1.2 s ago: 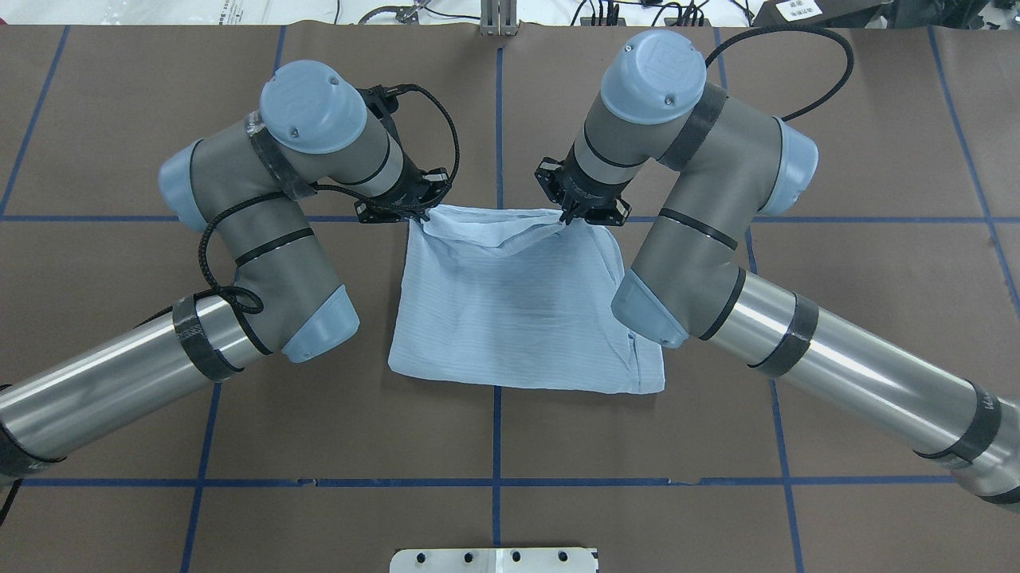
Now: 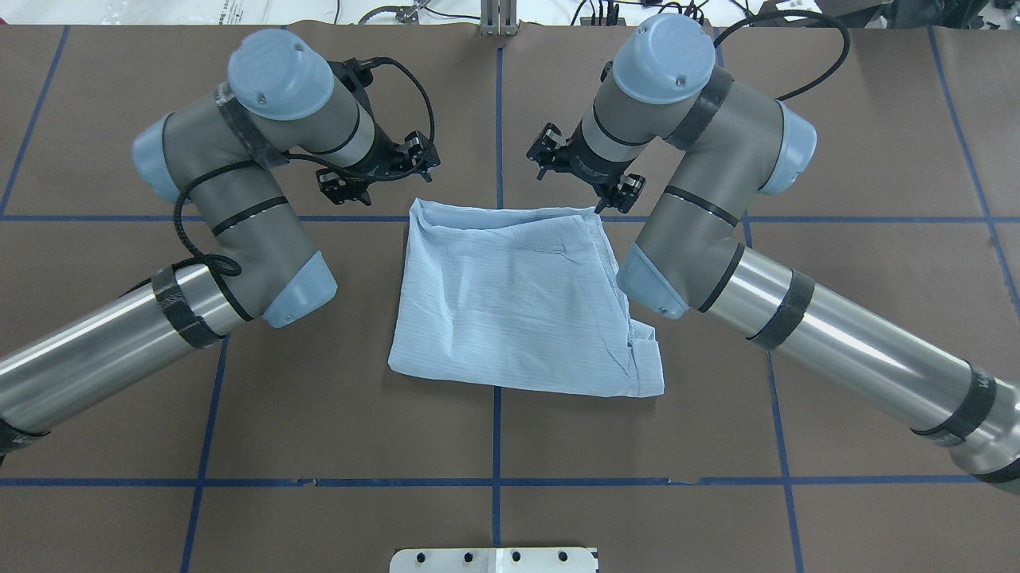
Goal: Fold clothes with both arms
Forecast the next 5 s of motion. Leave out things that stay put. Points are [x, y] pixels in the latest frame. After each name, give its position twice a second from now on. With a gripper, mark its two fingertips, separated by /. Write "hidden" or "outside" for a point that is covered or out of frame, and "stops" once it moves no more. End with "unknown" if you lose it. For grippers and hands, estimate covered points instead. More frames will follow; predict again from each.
robot's left gripper: [372, 198]/[424, 178] [242, 156]/[305, 149] [47, 104]/[116, 117] outside outside outside outside outside outside outside outside
robot's right gripper: [546, 175]/[598, 205] [667, 146]/[726, 160] [842, 137]/[904, 132] [1008, 180]/outside outside outside outside outside outside outside outside

